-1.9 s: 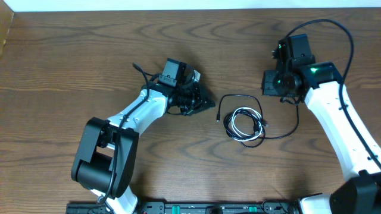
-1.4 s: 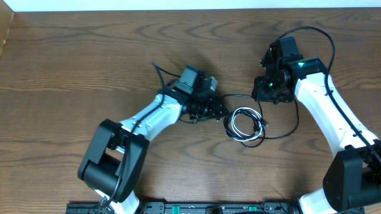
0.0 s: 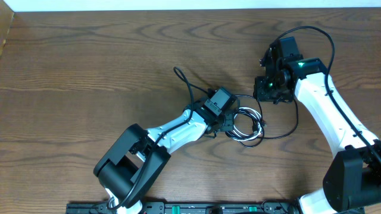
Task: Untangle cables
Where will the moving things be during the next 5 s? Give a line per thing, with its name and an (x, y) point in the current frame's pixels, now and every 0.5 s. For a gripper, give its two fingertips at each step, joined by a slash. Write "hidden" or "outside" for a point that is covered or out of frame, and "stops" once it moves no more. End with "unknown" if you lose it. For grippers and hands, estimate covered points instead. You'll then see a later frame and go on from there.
white cable: (246, 124) (246, 124) (228, 100) (225, 102) (226, 103) (233, 100) (240, 97) (221, 97) (220, 103) (220, 107) (220, 111)
long black cable: (262, 124) (262, 124) (245, 98) (241, 97) (240, 96) (238, 93) (237, 90) (233, 96) (233, 97) (233, 99) (233, 101)
short black cable: (241, 117) (241, 117) (221, 90) (216, 87) (214, 85) (211, 82) (208, 80) (202, 83) (199, 87) (199, 91) (198, 94)
robot's left gripper: (224, 123)/(228, 123) (228, 124)/(229, 123) (218, 82)/(219, 82) (215, 77)/(216, 77) (215, 73)/(216, 73) (214, 66)/(215, 65) (197, 78)/(198, 78) (197, 78)/(198, 78) (204, 73)/(204, 72) stops
robot's right gripper: (255, 95)/(263, 95) (253, 92)/(258, 93) (233, 72)/(239, 71) (220, 78)/(230, 77) (217, 80)/(225, 81) (237, 87)/(237, 87) (272, 70)/(272, 70) (265, 70)/(284, 74) (230, 87)/(243, 85) (224, 100)/(236, 95) (212, 101)/(221, 99)

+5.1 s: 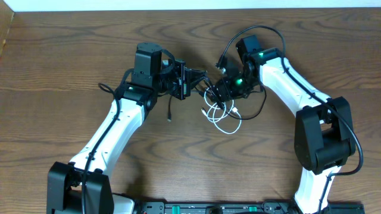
white cable: (220, 112) (237, 116) (252, 117) (255, 115) (254, 115) (253, 113) (251, 110) (248, 107) (257, 114) (252, 112) (249, 111)
long black cable: (233, 101) (240, 105) (247, 107) (250, 106) (251, 107) (251, 107) (246, 103) (249, 94) (247, 95) (245, 100) (245, 101)
short black cable: (198, 95) (206, 100) (220, 105) (227, 108) (231, 112) (232, 115) (226, 112) (221, 103) (232, 96) stops
robot's left gripper: (205, 74)/(205, 73) (202, 78)/(203, 78) (184, 99)/(200, 96) (204, 89)/(218, 96) (222, 108)/(232, 120) (233, 125)/(237, 131) (231, 111)/(232, 112) (230, 89)/(231, 89) (206, 50)/(207, 50) (212, 77)/(216, 78) (212, 83)/(221, 83)
robot's right gripper: (212, 99)/(220, 98) (237, 112)/(237, 112) (255, 114)/(255, 114) (249, 102)/(249, 102) (245, 106)/(245, 106) (245, 105)/(245, 105) (247, 103)/(247, 103) (255, 102)/(255, 102) (264, 110)/(264, 110) (242, 96)/(258, 97) (252, 86)/(272, 88)

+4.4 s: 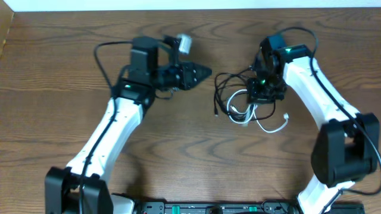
white cable: (252, 113) (249, 111) (249, 111) (247, 110) (240, 109) (236, 107) (231, 105) (228, 102) (236, 103) (240, 107) (241, 107)
long black cable: (245, 100) (245, 101) (245, 101) (243, 99) (230, 87) (226, 86) (223, 85) (230, 83) (241, 81) (246, 83) (246, 84)
short black cable: (232, 94) (231, 94) (231, 94) (229, 95) (215, 99) (210, 97) (205, 96) (205, 95) (212, 99) (215, 102) (214, 101)
robot's left gripper: (211, 73)/(212, 73) (210, 84)/(218, 84) (218, 86)/(226, 87) (222, 90)/(223, 90) (229, 61)/(230, 61) (219, 52)/(219, 51) (220, 41)/(221, 40) (215, 56)/(220, 48) (202, 78)/(218, 70) (223, 95)/(242, 101) (224, 96)/(237, 104)
robot's right gripper: (247, 101)/(255, 101) (252, 86)/(271, 89) (253, 86)/(273, 88) (254, 85)/(274, 87) (244, 86)/(263, 85) (227, 97)/(238, 88) (214, 82)/(214, 82) (245, 53)/(245, 53) (262, 44)/(262, 44) (261, 50)/(261, 50) (260, 54)/(260, 54)

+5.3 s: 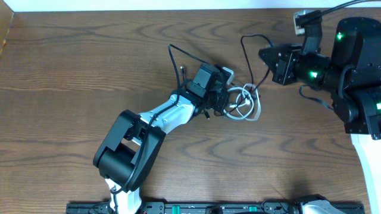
white cable: (242, 103) (245, 89) (253, 92) (229, 84) (205, 76) (198, 78) (196, 77) (196, 79) (199, 73) (199, 63) (208, 68)
long black cable: (244, 82) (286, 53) (324, 77) (282, 86) (239, 95) (231, 98) (231, 98) (231, 100) (231, 100) (231, 99) (246, 98)
short black cable: (212, 100) (218, 94) (212, 90) (202, 81) (192, 72) (184, 78) (183, 77) (185, 77) (188, 76) (195, 70) (206, 69)
robot's left gripper: (227, 96)/(228, 96) (208, 90)/(209, 90) (195, 75)/(196, 75) (181, 58)/(182, 58) (187, 43)/(188, 43) (189, 42)/(190, 42) (185, 39)/(186, 39) (186, 39)/(187, 38) (191, 33)/(191, 32) (191, 20)/(191, 19) (160, 10)/(160, 10)
robot's right gripper: (261, 51)/(261, 51) (345, 26)/(345, 26) outside (333, 69)/(336, 71) (286, 64)/(304, 65) (230, 75)/(243, 69) (216, 86)/(227, 81) (220, 98)/(233, 93) (209, 81)/(219, 74) (205, 70)/(208, 68) (255, 80)/(255, 80)

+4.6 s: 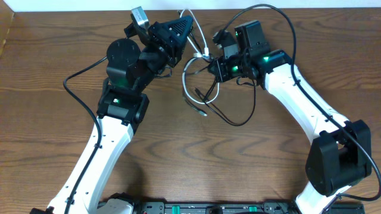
white cable: (199, 61) (210, 70) (205, 79) (200, 87) (197, 84) (196, 82) (200, 85) (204, 88) (206, 90) (207, 92) (207, 95)
long black cable: (231, 99) (250, 98) (264, 95) (267, 94) (264, 95) stops
short black cable: (196, 68) (208, 70) (194, 78) (183, 85) (175, 74) (170, 70) (173, 76) (175, 83) (176, 87) (175, 89) (175, 90)
robot's left gripper: (191, 19)/(191, 18) (155, 15)/(155, 15) (118, 39)/(119, 39) (119, 51)/(120, 50) (122, 29)/(123, 28) (139, 13)/(139, 12) (148, 7)/(147, 6) (153, 24)/(153, 23) (162, 42)/(163, 41) (160, 42)/(160, 41) (156, 48)/(157, 45)
robot's right gripper: (209, 68)/(209, 68) (261, 83)/(261, 83) (289, 86)/(289, 86) (288, 86)/(288, 86) (297, 80)/(314, 90) (252, 66)/(265, 63) (205, 73)/(217, 60) (190, 76)/(201, 60) (190, 84)/(200, 72) (185, 90)/(195, 79) (174, 86)/(183, 76)

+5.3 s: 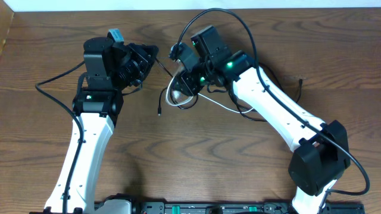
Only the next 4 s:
white cable: (208, 97) (202, 100) (195, 101) (203, 92) (212, 83) (241, 66) (283, 47) (325, 27) (355, 35)
short black cable: (175, 90) (174, 95) (172, 99) (180, 92) (189, 84) (205, 84) (218, 94) (232, 103) (232, 103)
robot's left gripper: (155, 51)/(157, 48) (154, 57)/(159, 49) (150, 74)/(163, 62) (142, 78)/(156, 65) (130, 80)/(142, 66) (130, 82)/(143, 68) (129, 85)/(144, 69) stops
robot's right gripper: (172, 85)/(180, 78) (184, 79)/(185, 78) (183, 86)/(195, 81) (171, 98)/(179, 96) (191, 71)/(191, 71) outside outside outside outside

